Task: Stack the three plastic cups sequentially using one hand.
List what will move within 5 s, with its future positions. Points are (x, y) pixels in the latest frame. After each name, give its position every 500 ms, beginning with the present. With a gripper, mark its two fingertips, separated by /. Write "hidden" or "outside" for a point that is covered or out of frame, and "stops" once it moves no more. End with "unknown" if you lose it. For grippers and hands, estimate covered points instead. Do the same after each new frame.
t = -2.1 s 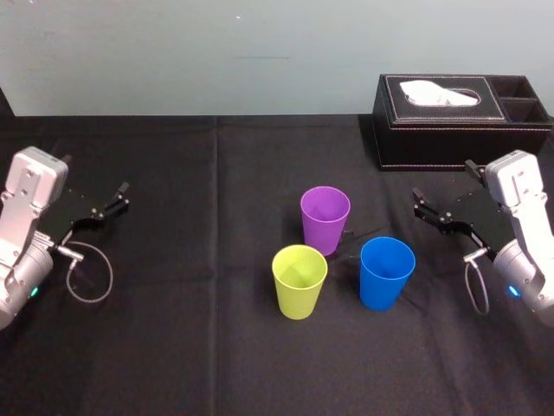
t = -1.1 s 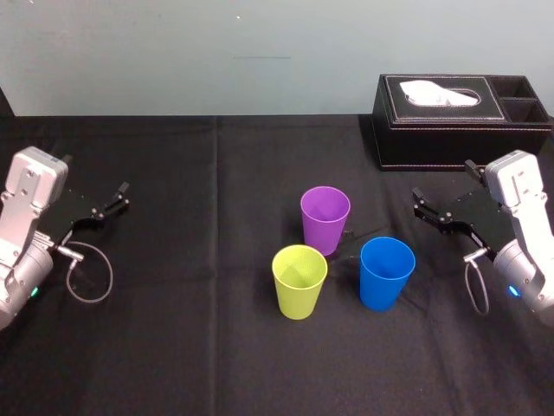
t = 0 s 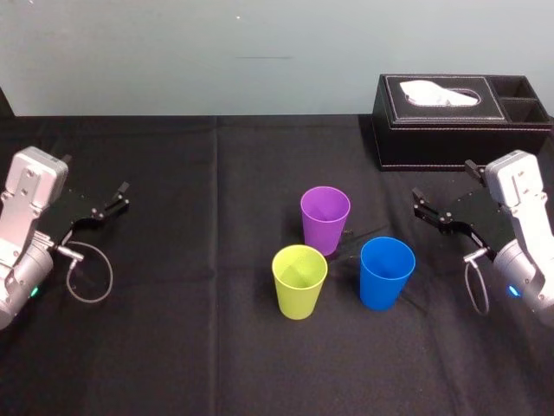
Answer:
robot's right gripper: (416, 190)/(464, 166) (426, 191)/(476, 169) (436, 211)/(484, 185) (427, 249)/(470, 216) (399, 283)/(437, 246) (379, 298)/(416, 260) (376, 297)/(413, 260) (377, 294)/(414, 258) (371, 289)/(407, 254) (365, 283)/(401, 249) (363, 281)/(399, 247)

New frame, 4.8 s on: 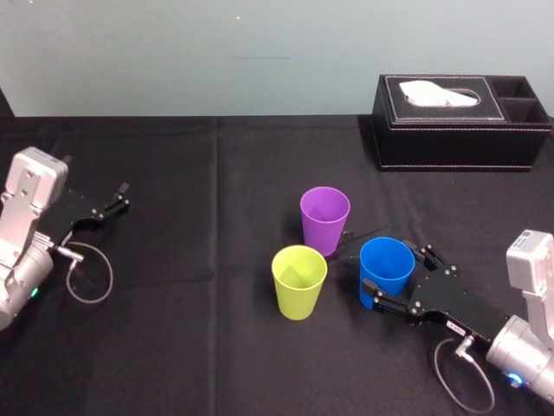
blue plastic cup: (385, 272) (386, 271) (387, 271) (388, 268) (400, 238) (389, 202) (368, 175) (345, 172) (331, 177) (327, 185) (326, 192)
robot's right gripper: (363, 280)/(399, 247) (366, 277)/(395, 249) (368, 275)/(394, 250) (368, 274)/(395, 249) (381, 243)/(411, 219) (371, 199)/(402, 174) (346, 174)/(377, 151) (326, 173)/(355, 150) (312, 179)/(340, 155) (309, 188)/(337, 165) (309, 195)/(336, 171)

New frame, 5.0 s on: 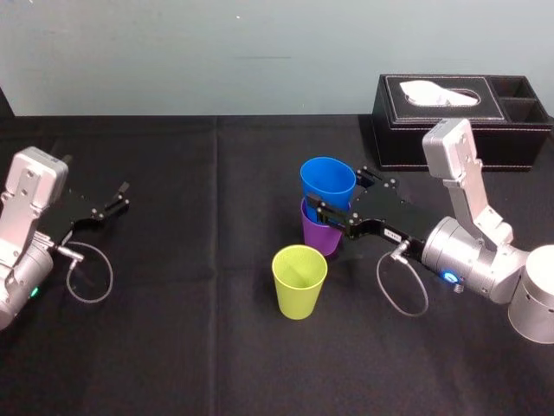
blue plastic cup: (326, 192) (325, 199) (324, 206) (323, 212) stops
robot's right gripper: (309, 195)/(336, 171) (309, 194)/(337, 171) (305, 198)/(342, 167) (305, 198)/(343, 167) (324, 217)/(361, 180) (341, 267)/(373, 224) (335, 301)/(364, 258) (325, 307)/(353, 265) (314, 308)/(341, 265) (303, 302)/(330, 260) (289, 297)/(315, 255)

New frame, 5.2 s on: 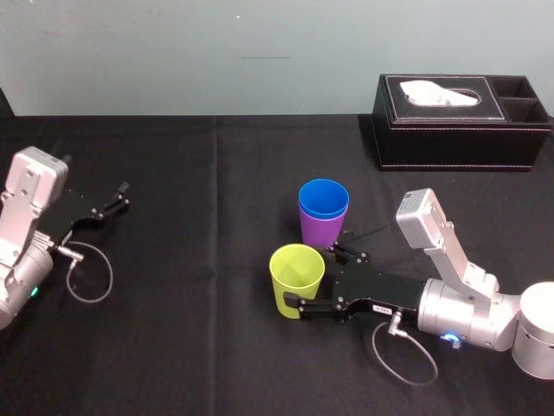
lime green plastic cup: (296, 280) (296, 280) (297, 278) (297, 278) (301, 272) (317, 242) (338, 199) (341, 177) (336, 176) (331, 175) (328, 179)
robot's right gripper: (284, 296)/(309, 253) (280, 296)/(305, 253) (283, 290)/(302, 257) (284, 288)/(302, 257) (285, 286)/(304, 254) (301, 252)/(324, 221) (320, 208)/(347, 179) (322, 185)/(350, 157) (318, 176)/(345, 151) (314, 178)/(340, 154) (312, 188)/(337, 163)

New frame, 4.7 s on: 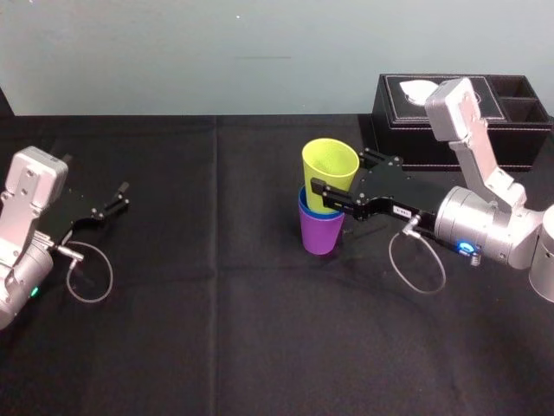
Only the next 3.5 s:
lime green plastic cup: (329, 175) (327, 181) (325, 196) (323, 206) stops
robot's right gripper: (313, 182)/(338, 158) (311, 189)/(337, 165) (310, 190)/(339, 162) (308, 193)/(342, 160) (309, 193)/(344, 160) (366, 169)/(406, 144) (412, 171)/(456, 152) (431, 186)/(475, 169)

